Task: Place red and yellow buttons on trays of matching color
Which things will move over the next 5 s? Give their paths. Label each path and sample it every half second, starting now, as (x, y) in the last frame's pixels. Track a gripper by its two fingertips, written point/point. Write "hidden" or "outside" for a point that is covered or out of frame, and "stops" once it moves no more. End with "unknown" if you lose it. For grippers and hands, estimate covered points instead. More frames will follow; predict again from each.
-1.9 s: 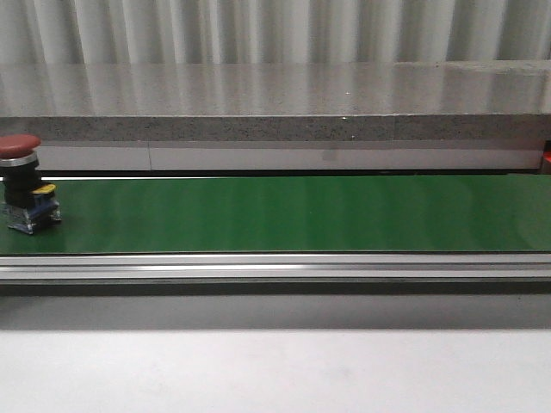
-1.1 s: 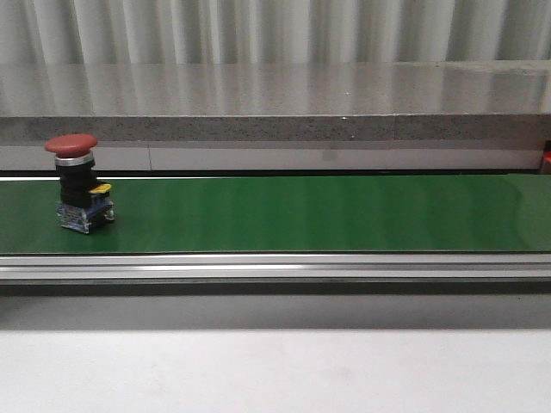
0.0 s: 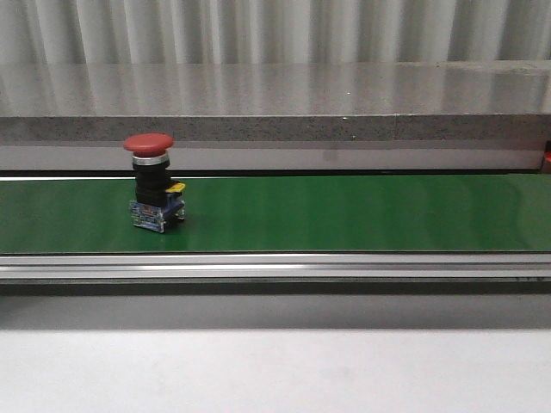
red mushroom push button: (154, 182) (189, 182) (226, 182) (258, 182) (291, 182) (325, 182) (360, 182) (394, 182) (429, 181) (464, 181) (499, 180)
yellow mushroom push button: hidden hidden hidden hidden hidden hidden (3, 179) (20, 178) (50, 177) (82, 177) (114, 177)

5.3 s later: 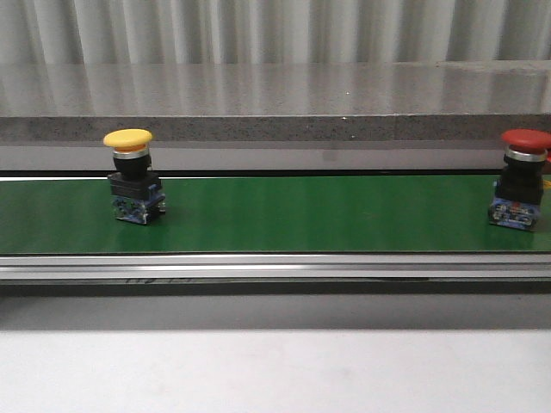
red mushroom push button: (521, 180) (549, 180) (549, 162) hidden hidden hidden hidden hidden hidden hidden hidden
yellow mushroom push button: (134, 176) (168, 176) (201, 176) (234, 176) (268, 176) (301, 175) (335, 175) (369, 175) (402, 175) (437, 174) (473, 174)
robot's right gripper: outside (537, 146)/outside (541, 151)/outside outside outside outside outside outside outside outside (532, 113)/outside

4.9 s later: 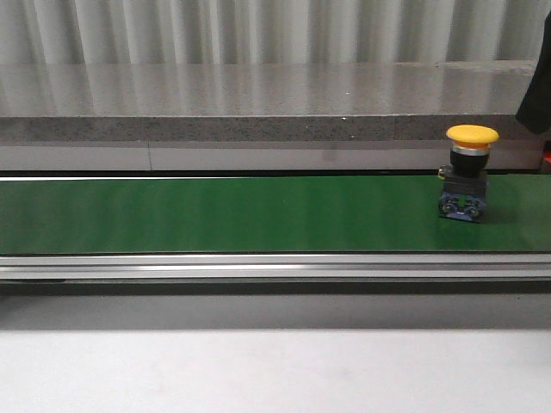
yellow mushroom push button: (467, 174) (502, 173) hidden hidden hidden hidden hidden hidden hidden hidden hidden
robot's right gripper: (538, 115)/outside (505, 137)/outside (501, 163)/(534, 166) (523, 126)/outside outside outside outside outside outside outside outside

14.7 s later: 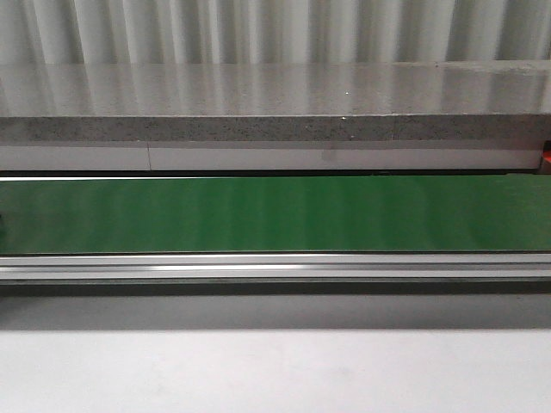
red mushroom push button: hidden (5, 181) (30, 180) (65, 179) (98, 178) (130, 178) (162, 178) (199, 177) (234, 177) (267, 177) (294, 177)

